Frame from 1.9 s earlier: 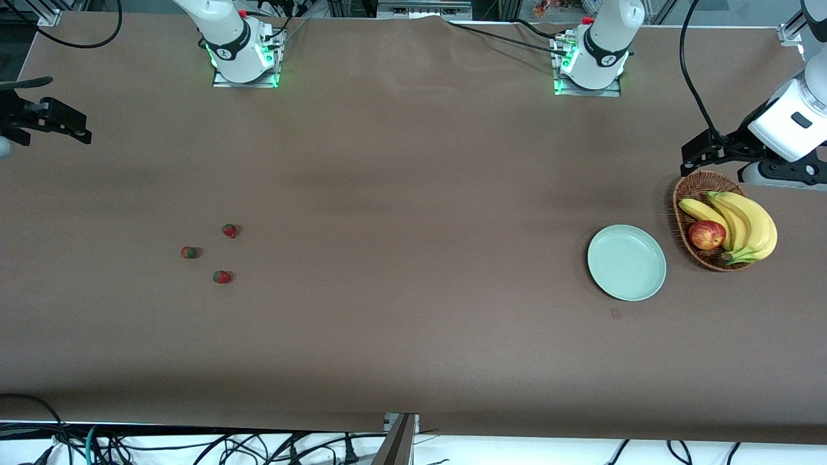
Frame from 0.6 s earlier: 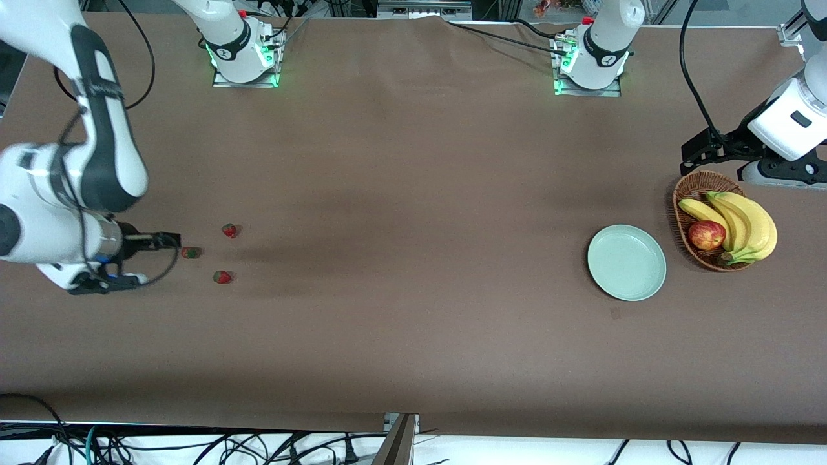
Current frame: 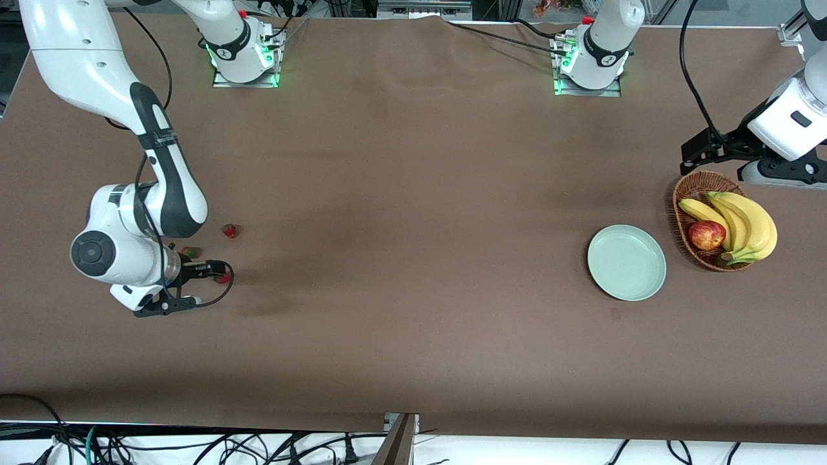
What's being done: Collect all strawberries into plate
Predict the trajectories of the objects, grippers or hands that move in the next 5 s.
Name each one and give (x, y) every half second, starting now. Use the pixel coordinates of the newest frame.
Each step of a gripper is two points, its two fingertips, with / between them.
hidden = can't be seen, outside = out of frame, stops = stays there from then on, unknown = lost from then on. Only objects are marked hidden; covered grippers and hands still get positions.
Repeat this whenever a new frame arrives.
red strawberry: (222, 276) hidden hidden hidden hidden hidden hidden (468, 222) stops
robot's left gripper: (683, 170)/(735, 175) (683, 170)/(735, 175) (682, 170)/(735, 174) (682, 170)/(735, 174) (682, 169)/(735, 174) (682, 169)/(735, 174) (682, 169)/(735, 174) (679, 163)/(730, 168) (621, 173)/(666, 179) (535, 214)/(573, 209) (466, 222)/(500, 217)
robot's right gripper: (183, 279)/(218, 273) (195, 282)/(229, 277) (209, 281)/(229, 278) (234, 281)/(247, 278) (330, 261)/(343, 263) (436, 230)/(449, 232) (458, 226)/(477, 227) (391, 259)/(426, 265) (310, 281)/(346, 287) (214, 270)/(250, 268) (200, 245)/(234, 242)

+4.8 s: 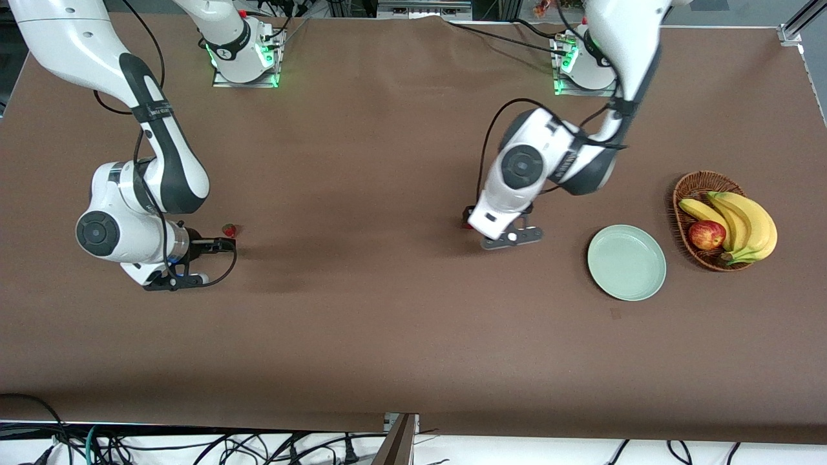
red strawberry: (468, 222) hidden hidden hidden hidden hidden hidden hidden hidden hidden (624, 256)
red strawberry: (230, 231) hidden hidden hidden hidden hidden (434, 251) (450, 258) (448, 295) (426, 287) (428, 284)
robot's left gripper: (476, 220)/(511, 214) (460, 227)/(493, 224) (454, 224)/(486, 220) (457, 224)/(477, 222) (489, 226)/(501, 226) (556, 234)/(569, 239) (611, 241)/(621, 250) (624, 254)/(633, 263) (614, 248)/(632, 270) (574, 248)/(599, 279) (491, 263)/(520, 289)
robot's right gripper: (196, 251)/(230, 249) (209, 234)/(241, 231) (220, 230)/(242, 228) (227, 233)/(238, 232) (278, 245)/(290, 245) (364, 244)/(375, 247) (437, 249)/(447, 253) (448, 246)/(463, 251) (373, 266)/(407, 275) (250, 265)/(286, 260) (183, 251)/(218, 242)

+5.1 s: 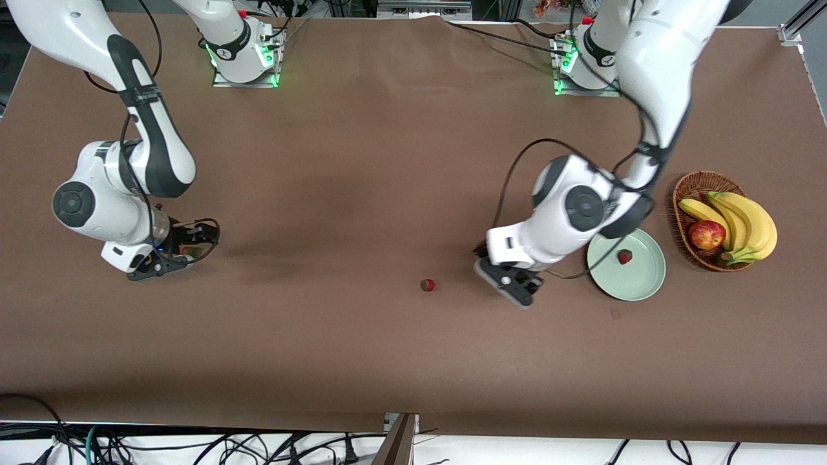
robot's left gripper: (479, 265)/(509, 290) (428, 276)/(459, 294) (414, 274)/(443, 292) (413, 275)/(441, 292) (422, 283)/(432, 289) (464, 277)/(475, 283) (559, 252)/(569, 262) (613, 251)/(620, 261) (606, 250)/(618, 269) (595, 237)/(615, 267) (509, 235)/(538, 256)
robot's right gripper: (179, 251)/(213, 242) (165, 257)/(199, 250) (172, 260)/(200, 254) (182, 257)/(194, 254) (222, 259)/(234, 258) (279, 253)/(291, 253) (373, 243)/(385, 247) (446, 243)/(456, 247) (453, 245)/(467, 251) (384, 260)/(417, 273) (260, 257)/(297, 260)

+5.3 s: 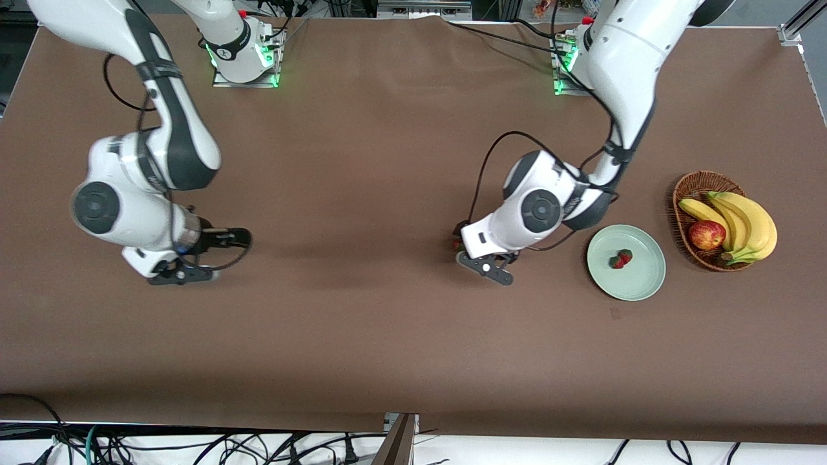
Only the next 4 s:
red and green strawberry: (457, 244) hidden hidden hidden hidden hidden (612, 244) stops
robot's left gripper: (462, 239)/(493, 255) (444, 241)/(471, 251) (455, 244)/(466, 248) (514, 239)/(525, 245) (592, 241)/(600, 251) (616, 244)/(626, 259) (627, 224)/(651, 256) (634, 192)/(674, 219) (675, 178)/(728, 190)
robot's right gripper: (207, 248)/(245, 245) (139, 204)/(179, 203) (65, 150)/(117, 149) (45, 145)/(98, 146) (39, 135)/(94, 135) stops

